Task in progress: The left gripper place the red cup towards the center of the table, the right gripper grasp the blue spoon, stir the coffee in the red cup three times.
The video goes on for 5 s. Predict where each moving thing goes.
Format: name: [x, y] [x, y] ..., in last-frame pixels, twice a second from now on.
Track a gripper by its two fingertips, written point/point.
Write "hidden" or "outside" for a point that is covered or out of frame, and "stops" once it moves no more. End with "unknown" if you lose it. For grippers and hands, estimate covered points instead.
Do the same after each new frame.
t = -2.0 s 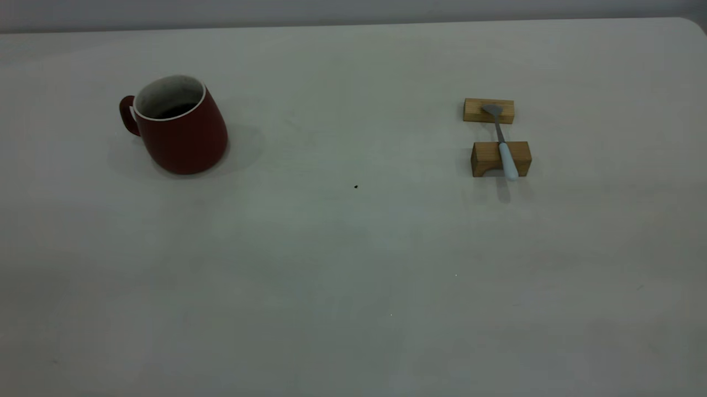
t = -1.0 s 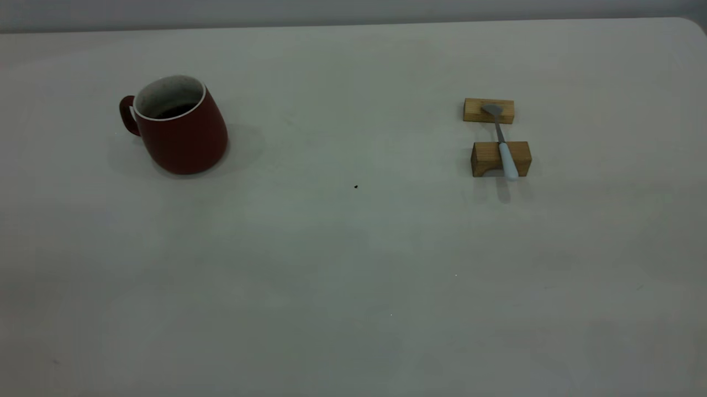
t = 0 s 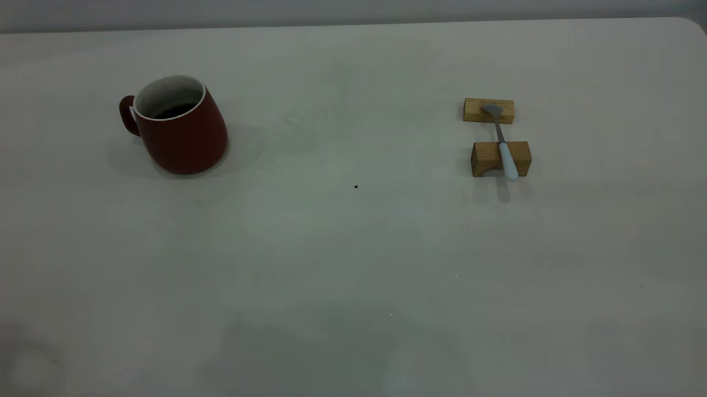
red cup: [180, 125] [180, 125] [180, 125] [180, 125] [184, 124] [225, 130] [265, 137] [306, 144] stops
robot's left gripper: outside outside [46, 30]/[56, 67] [120, 68]/[113, 103] [150, 94]/[137, 128] [204, 98]/[188, 131] [270, 109]/[254, 143] [262, 82]/[250, 118] outside outside outside

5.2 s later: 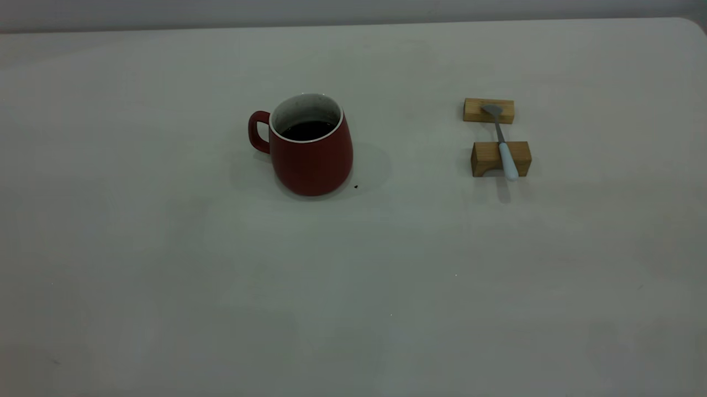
blue-handled spoon: [503, 143] [503, 143] [503, 143] [503, 143] [503, 143] [503, 143] [503, 143] [503, 143] [503, 143] [511, 133] [526, 115]
robot's right gripper: outside outside outside outside outside outside [602, 95]/[667, 82] [503, 159]/[555, 146] [487, 168]/[536, 155] [497, 180]/[541, 170] [520, 143]/[531, 141]

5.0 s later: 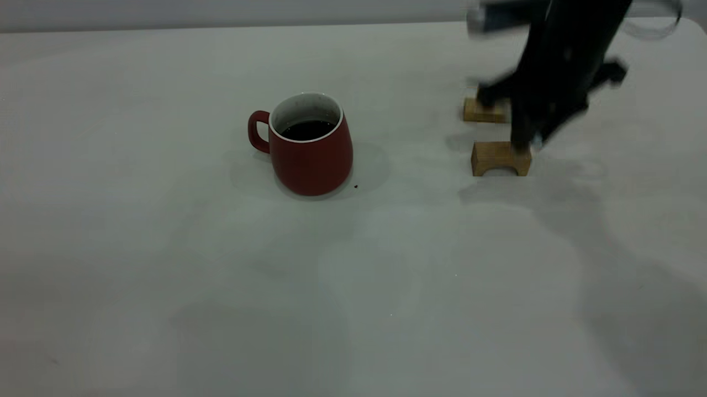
blue-handled spoon: [526, 115] [423, 78] [321, 41] [290, 74] [281, 101] [280, 103] [285, 102] [297, 103] [301, 102] [297, 100] [323, 112]
robot's right gripper: [520, 143]/[531, 141] outside outside [261, 17]/[257, 25] [260, 59]/[256, 66] [295, 66]/[293, 73] [281, 49]/[279, 59] [271, 66]/[268, 73] [308, 65]/[307, 74] [274, 48]/[273, 57] [300, 66]/[300, 75]

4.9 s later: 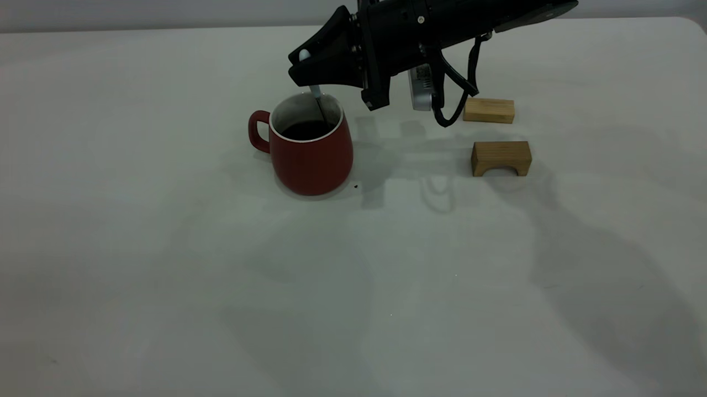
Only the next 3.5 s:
blue-handled spoon: [323, 111] [324, 112] [325, 118] [322, 129] [309, 146] stops
robot's right gripper: [299, 64]/[299, 74] [300, 66]/[300, 76] [301, 67]/[303, 84] [303, 24]/[328, 75] outside outside outside outside

